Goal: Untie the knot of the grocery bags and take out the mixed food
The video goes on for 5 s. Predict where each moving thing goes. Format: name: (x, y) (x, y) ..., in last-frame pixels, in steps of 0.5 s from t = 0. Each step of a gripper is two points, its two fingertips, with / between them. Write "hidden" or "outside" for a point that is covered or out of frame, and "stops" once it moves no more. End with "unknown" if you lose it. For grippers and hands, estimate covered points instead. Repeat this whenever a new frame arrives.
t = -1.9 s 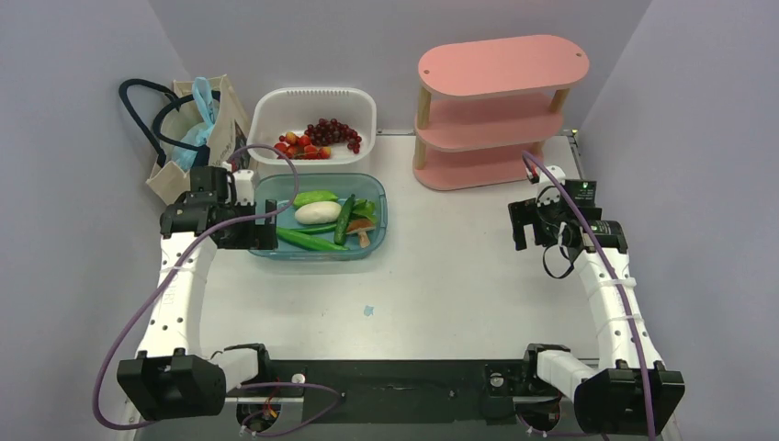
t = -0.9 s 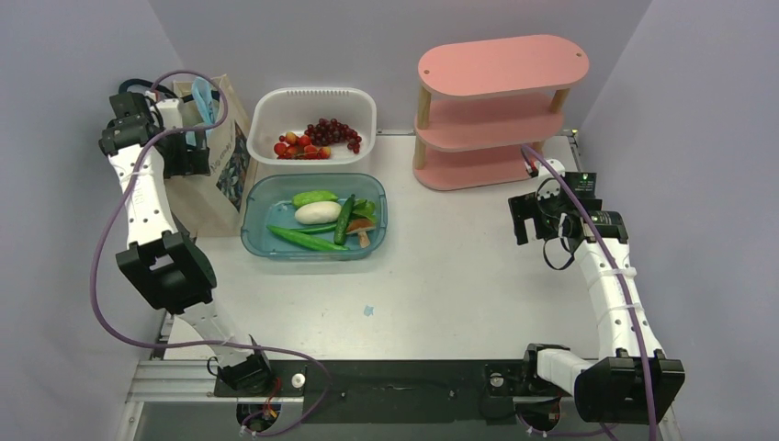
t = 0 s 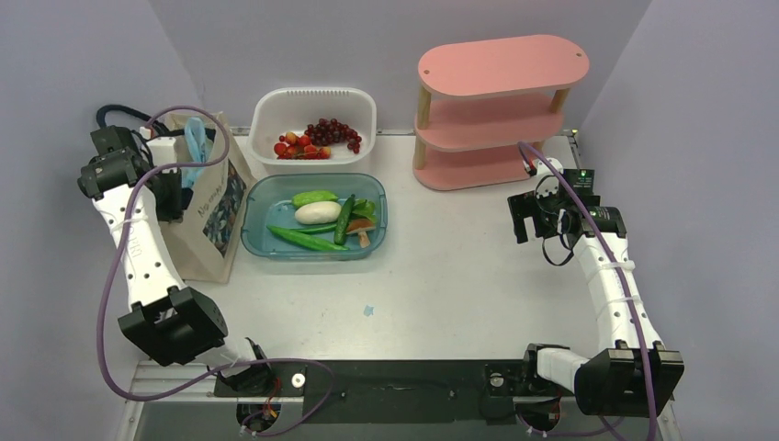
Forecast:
robot's left gripper: (172, 218)/(182, 218) (138, 211)/(170, 212) (178, 207)/(205, 207) (166, 181)/(196, 181) (197, 204)/(222, 203) (180, 195)/(210, 192) (150, 162)/(170, 158) (185, 166)/(205, 169) (192, 160)/(213, 168) (156, 129)/(181, 139) (150, 104)/(164, 108)

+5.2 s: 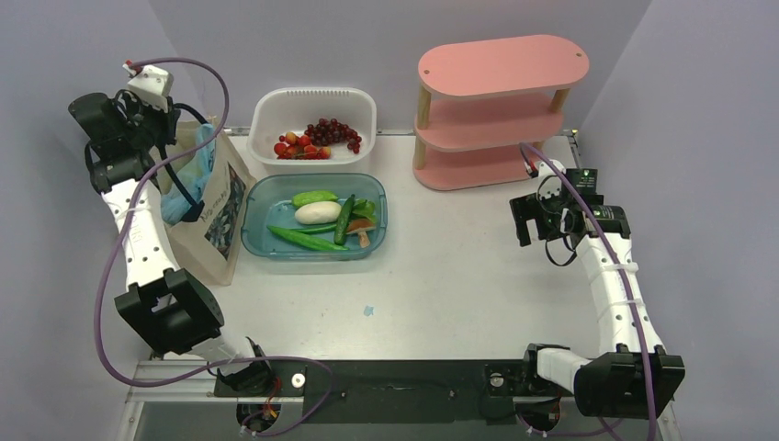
light blue plastic bag: (189, 177) (206, 181) (196, 182) (196, 182) (196, 182) (197, 182) (198, 185) (199, 187) (198, 187) (181, 155) (163, 124)
robot's left gripper: (174, 108)/(180, 110) (209, 124)/(213, 126) (232, 128)/(236, 131) (263, 168)/(270, 186) (225, 126)/(247, 139) (187, 171)/(207, 172) (202, 187)/(224, 189) (202, 194)/(224, 198) (214, 199)/(226, 200) (194, 178)/(196, 177) (151, 113)/(154, 113)
robot's right gripper: (518, 235)/(556, 223) (519, 235)/(557, 224) (519, 236)/(557, 225) (519, 236)/(557, 225) (518, 236)/(556, 225) (518, 239)/(555, 228) (520, 239)/(558, 228) (515, 241)/(552, 230) (514, 245)/(550, 234) (519, 255)/(557, 243) (518, 255)/(556, 243)

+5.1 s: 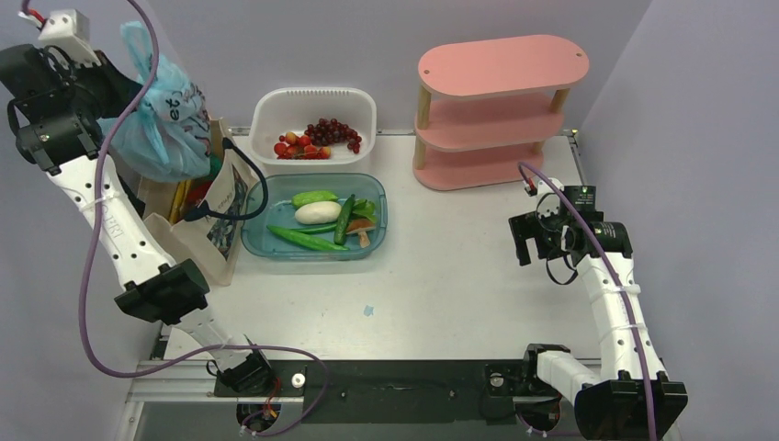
light blue plastic bag: (158, 116) (274, 95) (433, 219) (462, 256) (467, 266) (462, 263) (452, 268) (446, 277) (443, 277) (437, 273) (437, 273)
robot's left gripper: (140, 86)/(143, 86) (256, 50)/(258, 50) (437, 184)/(438, 186) (478, 237)/(481, 239) (426, 199)/(434, 209) (395, 201)/(403, 220) (401, 235)/(402, 256) (436, 243)/(429, 267) (433, 261)/(432, 263) (423, 251)/(423, 253) (437, 248)/(438, 250)
robot's right gripper: (518, 255)/(556, 243) (517, 244)/(555, 233) (528, 258)/(570, 242) (534, 301)/(571, 274) (508, 289)/(532, 257) (481, 269)/(489, 256) (461, 261)/(461, 258) (464, 269)/(464, 267) (479, 258)/(479, 256) (487, 255)/(502, 223) (440, 270)/(459, 238)

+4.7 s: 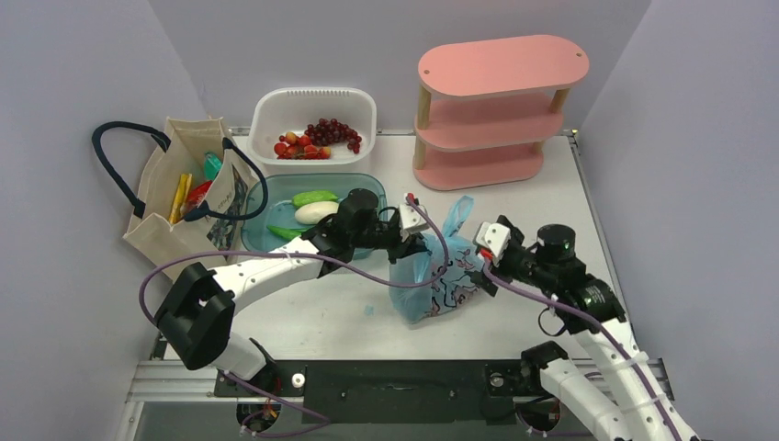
light blue plastic bag: (437, 272) (437, 274) (432, 279) (433, 280) (445, 272) (451, 271) (453, 267) (457, 268) (461, 268) (462, 266) (464, 259)
robot's left gripper: (430, 246)/(431, 248) (437, 253)/(438, 255) (405, 234)/(406, 240) (398, 237)/(399, 257) (413, 254)/(413, 257) (389, 270)/(389, 273) (379, 278)/(379, 281) (389, 244)/(392, 262) (408, 231)/(411, 253) (405, 272)/(405, 274) (381, 290)/(381, 293)
robot's right gripper: (465, 270)/(480, 235) (440, 258)/(448, 244) (459, 257)/(460, 255) (461, 260)/(462, 258) (471, 243)/(472, 241) (493, 236)/(495, 233) (495, 229)/(498, 228) (477, 234)/(498, 216) (477, 228)/(484, 218) (487, 211)/(489, 209) (506, 187)/(508, 186)

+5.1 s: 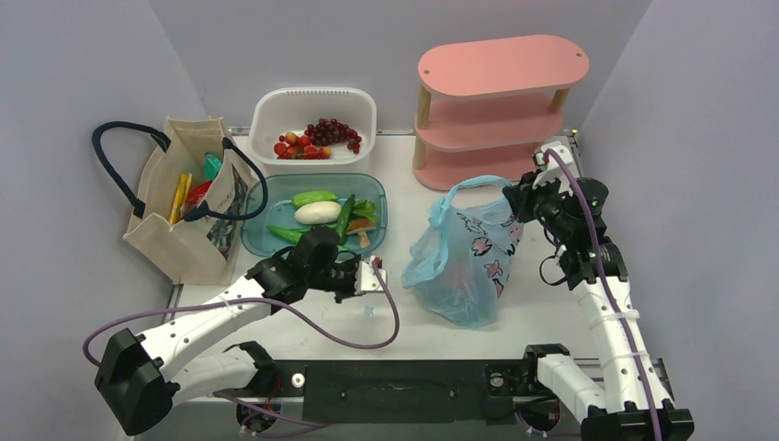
light blue plastic bag: (465, 257) (465, 257) (466, 257) (466, 256) (470, 253) (471, 261) (469, 273) (464, 281) (463, 280) (461, 273) (453, 257)
green mango: hidden hidden hidden hidden hidden hidden hidden hidden hidden (479, 262) (461, 248)
red round fruit: (459, 277) (460, 277) (460, 277) (460, 277) (462, 276) (463, 274) (461, 273) (459, 272) (460, 271) (462, 267) (448, 262)
robot's left gripper: (377, 287)/(377, 289) (382, 247)/(383, 264) (405, 252)/(409, 273) (439, 235)/(456, 249) (451, 225)/(452, 227) (400, 229)/(400, 232) (368, 317)/(366, 320) (377, 274)/(373, 294) (445, 248)/(444, 272) (473, 239)/(473, 242) (445, 207)/(447, 208)
robot's right gripper: (503, 189)/(506, 188) (473, 200)/(496, 173) (467, 179)/(470, 173) (469, 179)/(471, 177) (509, 169)/(512, 168) (554, 214)/(556, 214) (551, 288)/(553, 287) (529, 273)/(554, 245) (535, 247)/(537, 245) (543, 204)/(545, 204) (528, 194)/(564, 201)

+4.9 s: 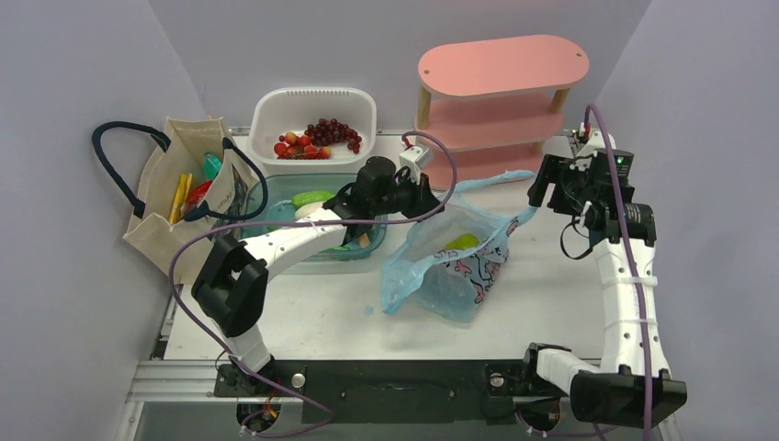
light blue plastic bag: (453, 257) (452, 258) (458, 251) (462, 265) (464, 267) (468, 265) (466, 259) (447, 242) stops
red round fruit: (448, 262) (447, 262) (447, 265) (453, 280) (454, 281) (451, 277) (447, 278) (438, 264) hidden hidden hidden
dark purple vegetable: hidden (487, 256) (484, 257) (488, 267) hidden hidden (475, 269) hidden hidden hidden hidden
robot's left gripper: (443, 207)/(445, 208) (448, 210)/(449, 211) (445, 211)/(446, 212) (407, 207)/(408, 208) (419, 218)/(420, 219) (427, 219)/(428, 220) (441, 187)/(442, 189) (411, 163)/(420, 167) (367, 187)/(380, 192) (370, 212)/(384, 212) (395, 231)/(397, 231)
robot's right gripper: (530, 192)/(563, 197) (508, 224)/(543, 236) (503, 234)/(505, 235) (523, 257)/(525, 256) (506, 247)/(536, 219) (493, 202)/(496, 198) (494, 234)/(496, 232) (488, 223)/(512, 193) (454, 263)/(469, 227) (445, 251)/(449, 233) (464, 247)/(465, 244)

